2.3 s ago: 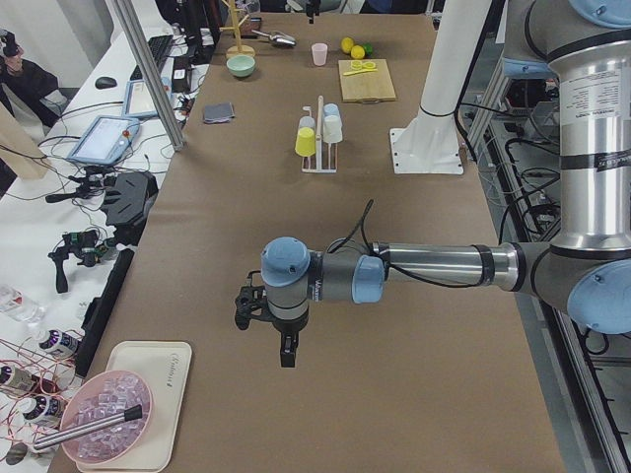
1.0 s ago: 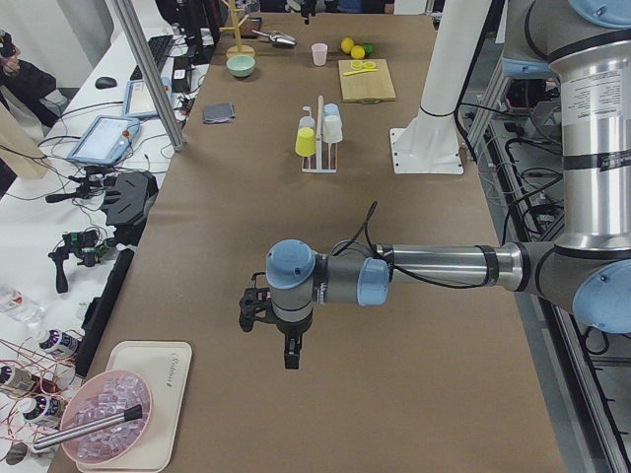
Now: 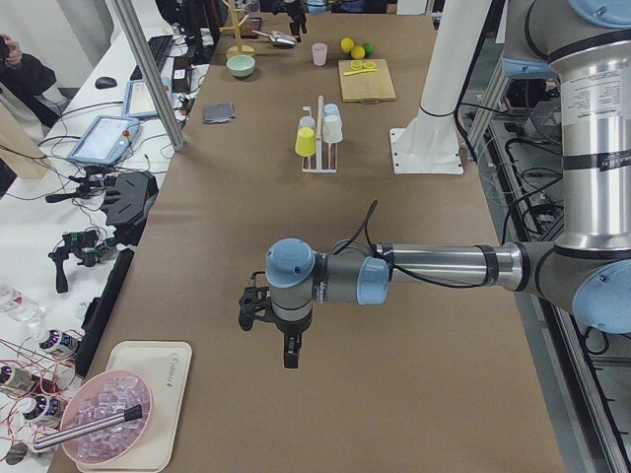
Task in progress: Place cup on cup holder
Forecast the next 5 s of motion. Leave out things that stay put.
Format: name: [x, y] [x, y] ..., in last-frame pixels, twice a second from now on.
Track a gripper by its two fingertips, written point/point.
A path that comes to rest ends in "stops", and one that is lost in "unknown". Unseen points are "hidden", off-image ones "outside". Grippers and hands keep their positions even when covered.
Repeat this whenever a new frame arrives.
robot's left gripper: [293, 362]/[297, 326] [289, 358]/[293, 322] [266, 331]/[271, 297] [252, 292]/[259, 263] [257, 265]/[265, 240] [268, 256]/[276, 232] [283, 259]/[289, 235] [291, 266]/[294, 242] [295, 274]/[298, 250] [297, 279]/[300, 255] [298, 280]/[300, 255]
robot's right gripper: [299, 42]/[304, 34] [302, 53]/[305, 44] [305, 56]/[306, 48] [304, 55]/[305, 46] [304, 54]/[305, 45] [304, 54]/[305, 45] [305, 56]/[307, 46] [309, 57]/[310, 48] [312, 58]/[313, 49] [317, 59]/[317, 50] [319, 60]/[319, 51]

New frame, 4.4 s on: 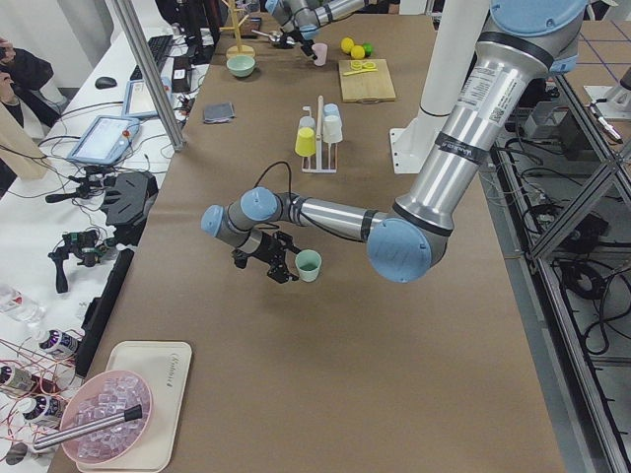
green cup: [308, 266] [308, 266] [308, 266] [308, 266] [309, 265] [310, 264] [311, 261] [305, 253] [293, 246] [278, 240] [267, 239]
pink cup: [319, 54] [320, 54] [320, 54] [320, 53] [319, 52] [319, 51] [314, 46] [309, 44] [306, 45] [303, 47] [300, 50]
robot's left gripper: [297, 279]/[300, 254] [297, 280]/[300, 255] [300, 278]/[302, 254] [304, 278]/[307, 253] [309, 280]/[312, 255] [312, 280]/[315, 258] [316, 276]/[318, 258] [308, 269]/[311, 251] [291, 260]/[299, 242] [270, 256]/[282, 241] [255, 253]/[269, 239]
robot's right gripper: [316, 59]/[316, 50] [319, 60]/[319, 51] [320, 61]/[320, 52] [321, 61]/[321, 53] [322, 62]/[322, 55] [319, 59]/[319, 53] [313, 54]/[314, 48] [308, 49]/[309, 45] [304, 52]/[305, 50] [300, 52]/[300, 52] [299, 55]/[299, 55]

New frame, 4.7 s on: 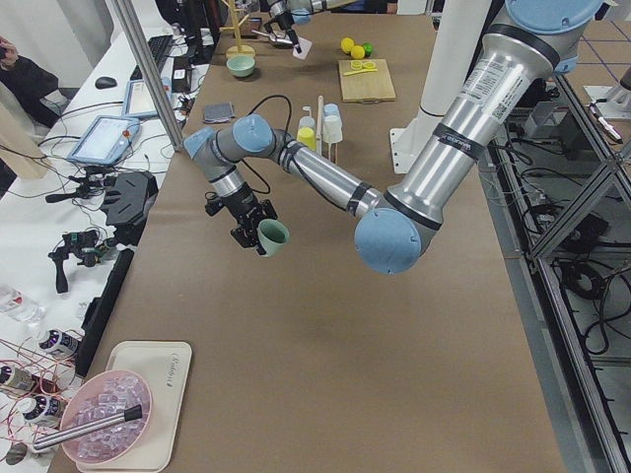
green cup: [272, 237] [264, 240] [255, 243] [253, 246] [255, 249] [257, 252] [258, 254] [258, 257] stops
pink cup: [302, 48] [299, 51] [295, 54] [292, 54] [288, 51] [285, 48] [284, 53] [283, 58] [284, 63] [289, 71] [294, 79]
robot's left gripper: [264, 254]/[277, 240] [249, 254]/[264, 241] [239, 257]/[255, 245] [237, 260]/[254, 248] [238, 259]/[254, 248] [243, 267]/[260, 256] [245, 270]/[262, 258] [244, 271]/[260, 260] stops
robot's right gripper: [300, 53]/[300, 54] [298, 56]/[297, 57] [294, 57]/[291, 59] [291, 58]/[290, 64] [284, 50]/[283, 61] [283, 46]/[280, 60] [284, 43]/[278, 59] [286, 45]/[276, 60] [291, 58]/[277, 68] [299, 68]/[284, 75] [303, 73]/[288, 80]

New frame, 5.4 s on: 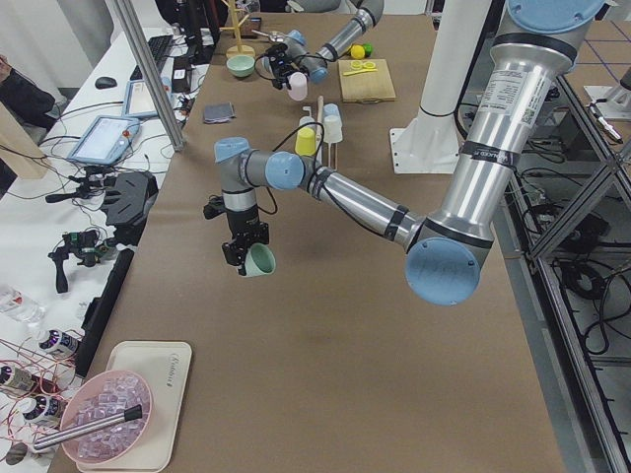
green cup: [259, 261] [259, 260] [259, 260] [258, 259] [258, 257] [257, 245] [256, 210] [262, 167] [279, 130] [302, 104] [315, 97]
pink cup: [298, 86] [302, 91] [306, 97] [309, 103] [309, 110] [309, 115] [309, 115] hidden hidden [309, 115] [309, 115]
robot's left gripper: [244, 275]/[260, 264] [244, 275]/[260, 263] [244, 275]/[260, 264] [243, 274]/[259, 262] [242, 273]/[259, 262] [242, 261]/[258, 251] [239, 220]/[255, 211] [245, 168]/[260, 157] [264, 130]/[279, 120] [291, 105]/[305, 94] [313, 100]/[326, 90]
robot's right gripper: [306, 79]/[291, 87] [312, 87]/[297, 95] [317, 93]/[302, 101] [318, 96]/[303, 104] [313, 89]/[293, 100] [305, 78]/[285, 89] [311, 60]/[294, 75] [308, 49]/[299, 69] [304, 39]/[303, 57] [307, 47]/[309, 57] [318, 54]/[320, 58]

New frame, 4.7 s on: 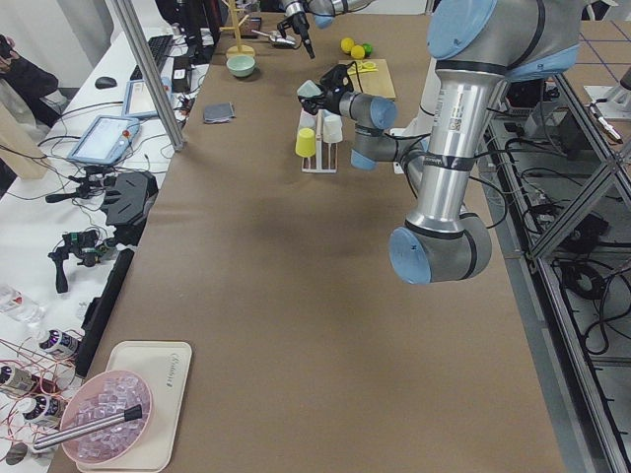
green cup: [311, 94] [317, 99] [324, 104] [330, 109] [328, 112] [326, 114] [326, 115] [328, 123] [331, 136] [333, 143] hidden
robot's left gripper: [300, 98]/[313, 88] [319, 107]/[331, 98] [321, 110]/[332, 101] [319, 113]/[330, 104] [317, 113]/[328, 105] [316, 117]/[326, 110] [316, 119]/[326, 111] [317, 121]/[327, 113] [318, 123]/[328, 114] [316, 118]/[331, 106] [281, 81]/[299, 76]
robot's right gripper: [310, 50]/[313, 58] [324, 55]/[325, 56] [332, 48]/[328, 44] [330, 35]/[325, 29] [329, 28]/[326, 22] [321, 26]/[323, 17] stops

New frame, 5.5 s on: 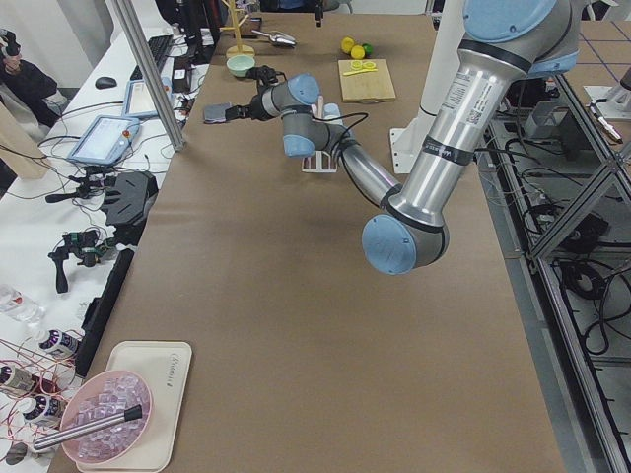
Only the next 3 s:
robot's left gripper: [227, 120]/[250, 119] [236, 233]/[259, 223] [260, 265]/[279, 246] [290, 309]/[298, 281] [313, 351]/[309, 317] [311, 354]/[305, 319] [306, 351]/[301, 316]

